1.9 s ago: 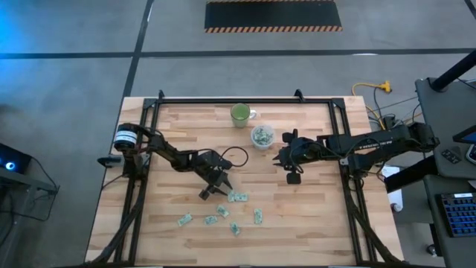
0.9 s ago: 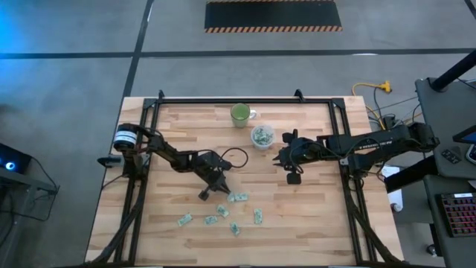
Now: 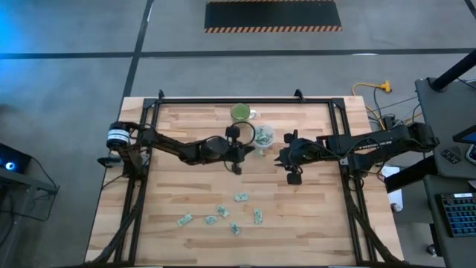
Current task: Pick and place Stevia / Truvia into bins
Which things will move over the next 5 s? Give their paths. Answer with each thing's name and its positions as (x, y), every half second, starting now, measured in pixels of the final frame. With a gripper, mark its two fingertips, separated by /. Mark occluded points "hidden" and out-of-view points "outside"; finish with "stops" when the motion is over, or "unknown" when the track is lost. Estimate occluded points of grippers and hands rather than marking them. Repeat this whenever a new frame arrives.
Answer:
green sweetener packet: (259, 151) (260, 132) (262, 135) (262, 135) (261, 135) (259, 135) (258, 135) hidden (260, 137) stops
robot's left gripper: (254, 146)/(254, 146) (255, 127)/(255, 127) (256, 130)/(256, 130) (257, 129)/(257, 131) (254, 126)/(254, 134) (231, 146)/(230, 154) (218, 149)/(218, 157) (217, 150)/(217, 158) (217, 152)/(217, 160) (204, 191)/(201, 198) (188, 210)/(186, 217)
robot's right gripper: (275, 165)/(275, 162) (276, 165)/(276, 162) (276, 165)/(276, 162) (276, 165)/(276, 162) (268, 151)/(269, 148) (266, 138)/(267, 135) (257, 132)/(257, 129) (258, 136)/(259, 133) (262, 134)/(262, 132) (270, 149)/(270, 146) (272, 154)/(271, 151)

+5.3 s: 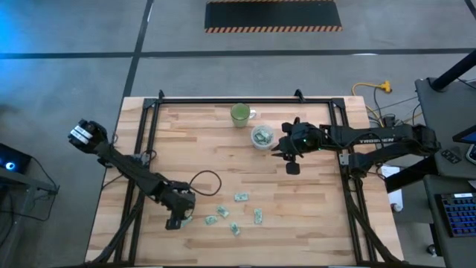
green sweetener packet: (186, 220) (189, 219) hidden hidden (233, 161) (252, 134) (263, 131) (264, 131) stops
robot's left gripper: (188, 211)/(187, 219) (188, 213)/(187, 220) (188, 217)/(188, 217) (205, 197)/(205, 197) (234, 157)/(234, 157) (249, 131)/(249, 131) (260, 127)/(260, 127) (260, 127)/(260, 128) (262, 129)/(262, 130) (260, 129)/(260, 133) (253, 128)/(252, 139)

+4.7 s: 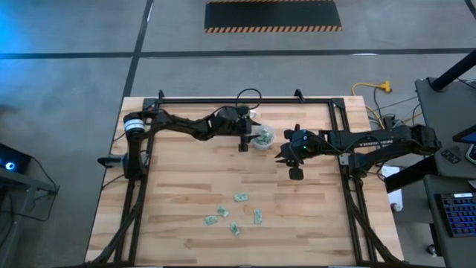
robot's left gripper: (261, 125)/(261, 134) (238, 145)/(236, 155) (216, 174)/(212, 183) (207, 173)/(204, 183) stops
robot's right gripper: (276, 162)/(276, 159) (268, 166)/(267, 164) (256, 180)/(255, 178) (249, 196)/(247, 193) (247, 202)/(245, 199) (246, 200)/(244, 197) (247, 201)/(244, 194) (247, 196)/(246, 193) (247, 194)/(247, 194) (252, 166)/(252, 166) (263, 131)/(263, 131)

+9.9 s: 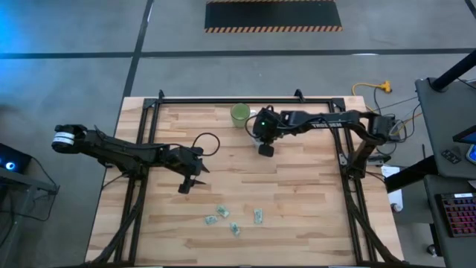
green sweetener packet: (222, 211) (222, 211) (222, 211) (222, 211) (223, 212) (224, 212) (224, 212) (227, 206) (237, 191) (249, 164) (256, 139)
robot's left gripper: (209, 173)/(206, 183) (209, 173)/(206, 183) (215, 189)/(210, 198) (221, 200)/(215, 209) (224, 201)/(219, 210) (227, 204)/(221, 213) (226, 206)/(222, 211) (224, 208)/(223, 209) (233, 195)/(233, 195) (247, 161)/(247, 161) (251, 132)/(251, 132)
robot's right gripper: (259, 138)/(259, 138) (262, 139)/(262, 139) (260, 166)/(260, 166) (265, 195)/(265, 195) (268, 203)/(268, 203) stops

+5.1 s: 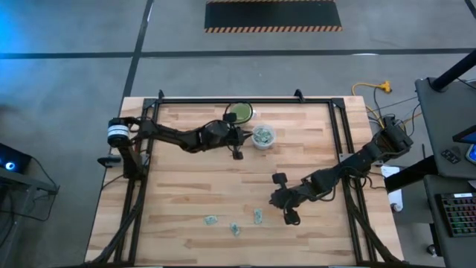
robot's left gripper: (252, 132)/(252, 132) (258, 133)/(258, 133) (256, 131)/(256, 134) (254, 124)/(255, 134) (232, 160)/(229, 170) (213, 188)/(209, 197) (214, 191)/(209, 201) stops
robot's right gripper: (270, 202)/(270, 202) (270, 202)/(270, 202) (269, 199)/(269, 199) (270, 199)/(270, 199) (268, 213)/(268, 213) (264, 217)/(263, 214) (263, 221)/(259, 214) (261, 221)/(257, 212) (260, 220)/(256, 212) (259, 218)/(256, 211) (258, 214)/(257, 213)

